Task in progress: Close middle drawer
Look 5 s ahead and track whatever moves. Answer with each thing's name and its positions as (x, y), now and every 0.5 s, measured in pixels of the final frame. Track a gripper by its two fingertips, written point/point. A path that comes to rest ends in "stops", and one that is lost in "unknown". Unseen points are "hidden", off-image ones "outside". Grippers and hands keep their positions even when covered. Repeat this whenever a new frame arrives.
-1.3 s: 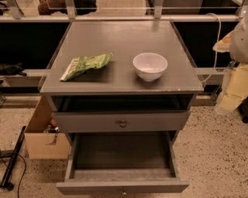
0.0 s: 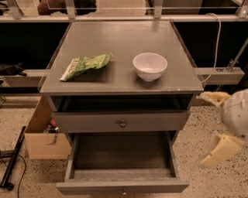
robot gripper: (198, 96)/(198, 164) (194, 103)/(194, 162) (190, 117)/(190, 150) (186, 131)/(186, 138) (181, 134)/(181, 138) (179, 137)/(178, 142) (175, 145)/(174, 149) (170, 155)/(168, 158) (164, 161)/(163, 165) (161, 168)/(159, 172) (157, 175)/(156, 180)

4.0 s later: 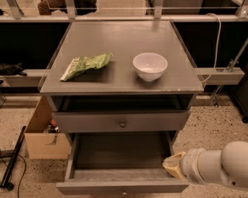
gray wooden drawer with metal knob: (122, 164) (122, 164) (122, 164) (122, 164) (122, 164) (122, 164) (122, 164) (122, 164) (122, 162) (122, 158) (122, 154)
robot gripper: (164, 161)/(163, 165) (161, 168)/(159, 172) (157, 175)/(156, 180) (154, 183)/(153, 188) (152, 191)/(151, 196) (148, 192)/(148, 196) (145, 193)/(145, 196) (145, 193)/(144, 196) (144, 193)/(144, 196) (144, 194)/(143, 196) (140, 181)/(139, 186)

